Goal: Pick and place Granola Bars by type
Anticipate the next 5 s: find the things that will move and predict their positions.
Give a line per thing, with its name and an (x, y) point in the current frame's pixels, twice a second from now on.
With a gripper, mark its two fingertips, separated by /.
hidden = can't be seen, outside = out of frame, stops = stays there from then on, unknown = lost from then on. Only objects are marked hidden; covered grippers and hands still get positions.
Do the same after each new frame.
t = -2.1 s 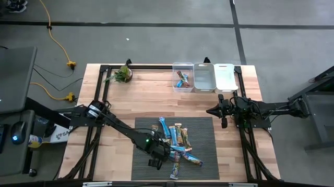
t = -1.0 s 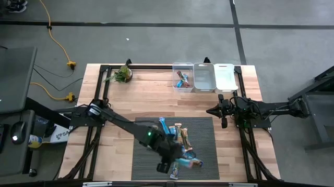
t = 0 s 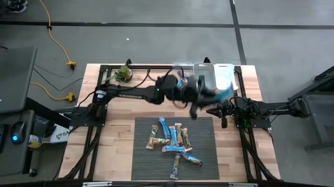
light blue granola bar: (223, 96) (201, 65) (185, 69) (181, 80) stops
robot's left gripper: (222, 94)/(221, 98) (201, 52)/(203, 53) (183, 65)/(186, 65) (185, 75)/(188, 75) (193, 73)/(196, 74) (186, 74)/(187, 76) (165, 107)/(165, 110) (167, 130)/(167, 134) (164, 137)/(166, 141) (156, 127)/(159, 129) (152, 129)/(160, 132)

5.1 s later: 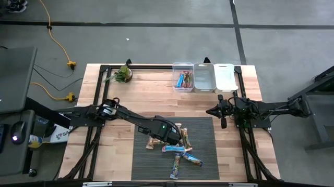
brown granola bar: (152, 137) (152, 137) (152, 137) (151, 138) (152, 137) hidden (200, 96) (208, 83) (206, 66) (203, 54) (202, 65)
robot's left gripper: (150, 129)/(158, 132) (150, 132)/(159, 135) (152, 134)/(158, 136) (153, 134)/(156, 135) (151, 132)/(153, 133) (166, 122)/(167, 123) (196, 100)/(198, 102) (211, 85)/(211, 86) (208, 64)/(209, 65) (205, 52)/(206, 52) (205, 62)/(206, 62)

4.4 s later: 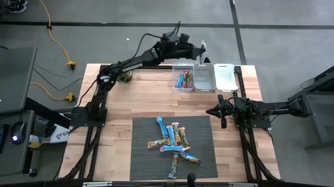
brown granola bar: (203, 51) (202, 63) (202, 72) (203, 76) (203, 79) stops
robot's left gripper: (205, 50)/(206, 50) (205, 61)/(206, 61) (203, 66)/(205, 66) (204, 69)/(205, 69) (202, 71)/(206, 73) (203, 73)/(208, 75) (203, 58)/(206, 61) (183, 86)/(183, 92) (185, 106)/(182, 112) (191, 125)/(185, 128) (185, 132)/(180, 133)

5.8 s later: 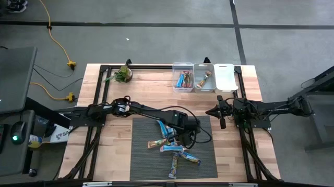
brown granola bar: (184, 139) hidden hidden hidden hidden hidden (209, 122) (219, 100) (217, 61) (211, 58) (206, 70)
brown granola bar: (177, 133) hidden hidden hidden hidden hidden (183, 129) stops
dark gray placemat: (173, 148) (173, 148) (174, 148) (176, 148) (178, 146) (180, 145) stops
light blue granola bar: (162, 127) (162, 127) (164, 127) (166, 127) (168, 126) (170, 124) stops
light blue granola bar: (171, 136) (171, 136) (171, 136) (173, 136) (175, 134) (177, 133) stops
brown granola bar: (159, 143) (158, 143) (159, 143) (160, 142) (162, 141) (164, 139) stops
light blue granola bar: (172, 148) (172, 148) (173, 148) (175, 148) (177, 147) (179, 146) stops
dark blue granola bar: (190, 158) (190, 158) (191, 158) (193, 158) (195, 157) (197, 156) stops
dark blue granola bar: (174, 166) (174, 166) (175, 166) (177, 165) (179, 164) (180, 162) stops
robot's left gripper: (190, 138)/(185, 140) (189, 136)/(181, 138) (187, 137)/(181, 138) (189, 138)/(184, 138) (193, 132)/(191, 133) (196, 129)/(195, 130) (207, 118)/(206, 119) (220, 101)/(220, 103) (218, 59)/(219, 60) (212, 53)/(213, 53) (205, 68)/(207, 68)

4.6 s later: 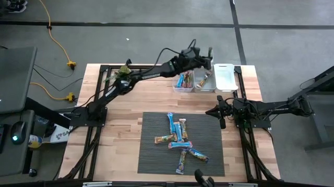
brown granola bar: (210, 58) (205, 73) (204, 77) stops
robot's left gripper: (211, 56)/(212, 57) (204, 69)/(205, 69) (200, 73)/(201, 73) (201, 74)/(205, 74) (212, 67)/(216, 67) (216, 51)/(215, 53) (202, 71)/(194, 75) (205, 87)/(197, 92) (202, 101)/(196, 106) (192, 104)/(186, 108) (190, 113)/(184, 115)

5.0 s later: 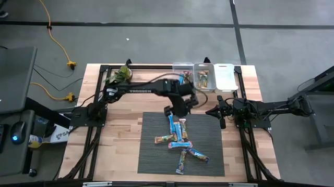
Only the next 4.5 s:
brown granola bar: (183, 129) (183, 129) (183, 129) (183, 129) (184, 129) (185, 129) (186, 129) (189, 127) stops
robot's left gripper: (190, 113)/(184, 115) (189, 121)/(183, 121) (188, 123)/(182, 124) (187, 125)/(181, 126) (189, 126)/(183, 127) (188, 126)/(183, 127) (190, 125)/(187, 126) (193, 123)/(190, 124) stops

